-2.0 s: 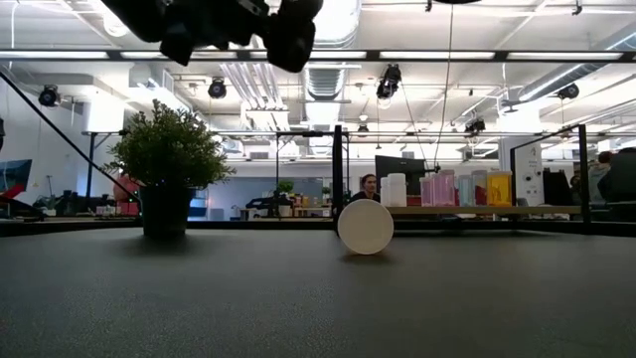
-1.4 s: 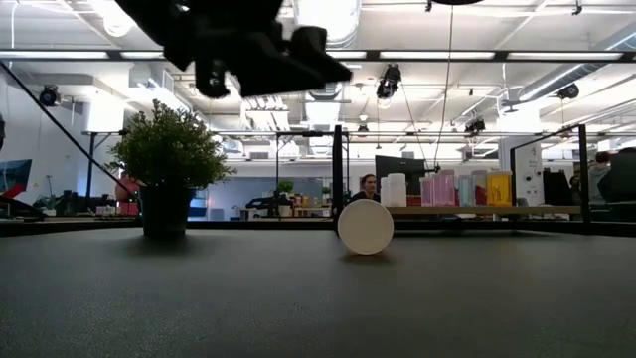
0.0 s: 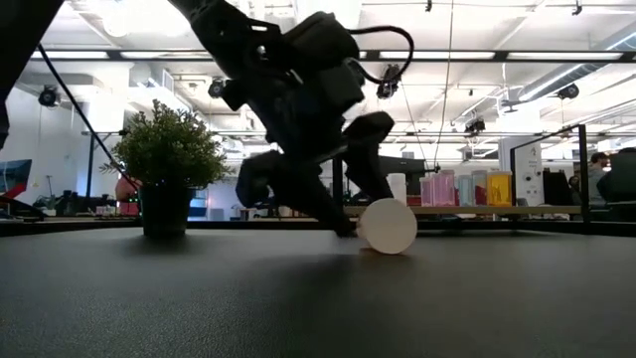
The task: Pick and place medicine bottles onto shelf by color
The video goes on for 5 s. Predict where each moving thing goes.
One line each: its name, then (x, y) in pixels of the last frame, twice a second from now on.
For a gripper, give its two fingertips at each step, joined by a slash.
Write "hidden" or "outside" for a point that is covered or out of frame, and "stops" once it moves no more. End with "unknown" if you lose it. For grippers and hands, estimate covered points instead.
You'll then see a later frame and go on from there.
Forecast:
orange pill bottle with white cap: (385, 227) (402, 226) (407, 208) (413, 129) (403, 72) (394, 57) (389, 48) (378, 48) (370, 47) stops
left gripper: (396, 210)/(355, 235) (400, 213)/(367, 247) (395, 203)/(378, 228) (397, 136)/(385, 153) (388, 78)/(377, 99) (383, 58)/(370, 86) (379, 50)/(367, 75) (371, 53)/(359, 71) (365, 53)/(353, 67) (369, 47)/(356, 63) (369, 48)/(356, 64)

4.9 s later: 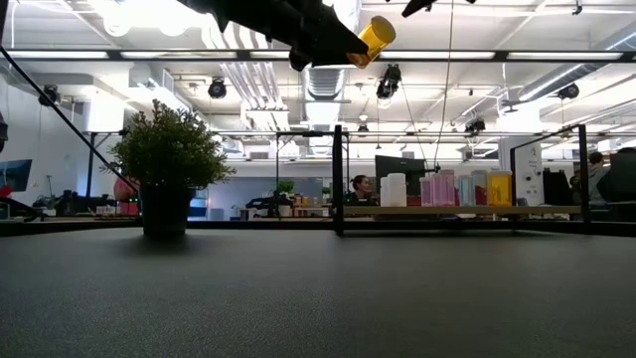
orange pill bottle with white cap: (372, 42) (372, 42) (372, 41) (372, 40) (372, 39) (372, 38) (377, 33) (435, 49) (468, 92) (501, 135) (519, 167)
right gripper: (383, 0)/(402, 16) (378, 2)/(399, 13) (365, 10)/(391, 38) (360, 19)/(386, 44) (364, 24)/(384, 43) (364, 23)/(385, 41) (369, 18)/(389, 37) (425, 37)/(447, 42) (456, 83)/(477, 84) (487, 129)/(508, 126) (504, 163)/(525, 156)

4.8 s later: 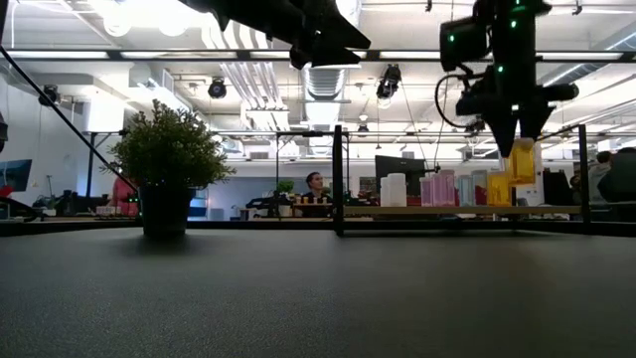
orange pill bottle with white cap: (521, 161) (516, 176) (513, 185) stops
left gripper: (371, 44)/(361, 60) (371, 44)/(361, 60) (371, 44)/(361, 60) (370, 46)/(360, 63) (367, 52)/(358, 70) (365, 59)/(356, 78) (370, 46)/(360, 57) (375, 33)/(365, 37) (378, 20)/(368, 20) (383, 6)/(373, 8) (384, 3)/(374, 5)
right gripper: (506, 157)/(526, 151) (501, 171)/(524, 164) (498, 179)/(523, 173) (499, 156)/(527, 155) (505, 98)/(534, 106) (512, 41)/(542, 58) outside outside outside outside outside

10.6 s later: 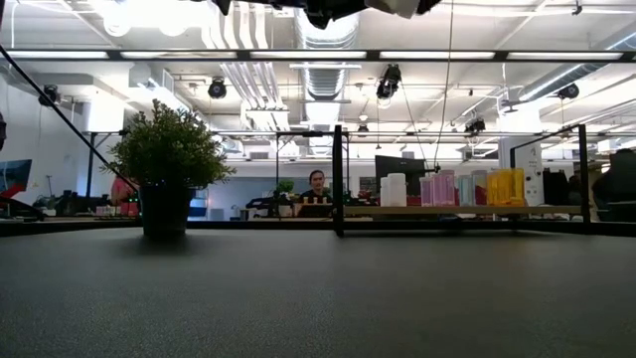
white medicine bottle: (392, 2) hidden hidden hidden hidden hidden hidden (422, 43) (422, 119) (413, 152) (409, 166)
right gripper: (402, 0)/(409, 14) outside outside outside outside outside outside (415, 38)/(431, 40) (415, 116)/(431, 113) (406, 150)/(422, 145) (400, 163)/(419, 160)

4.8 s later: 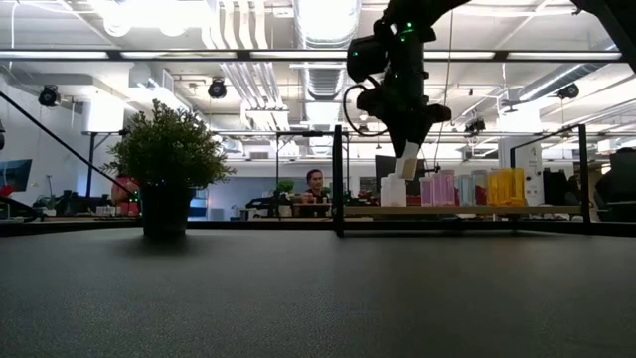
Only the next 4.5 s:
white medicine bottle: (407, 161) (412, 173) (413, 181) (411, 182) (412, 184) (412, 185) (412, 186) stops
right gripper: (399, 158)/(416, 155) (403, 170)/(422, 166) (403, 177)/(424, 174) (401, 179)/(422, 175) (402, 181)/(422, 176) (402, 182)/(422, 177) (402, 183)/(422, 178) (401, 184)/(422, 180) (399, 175)/(418, 173) (397, 159)/(413, 162)

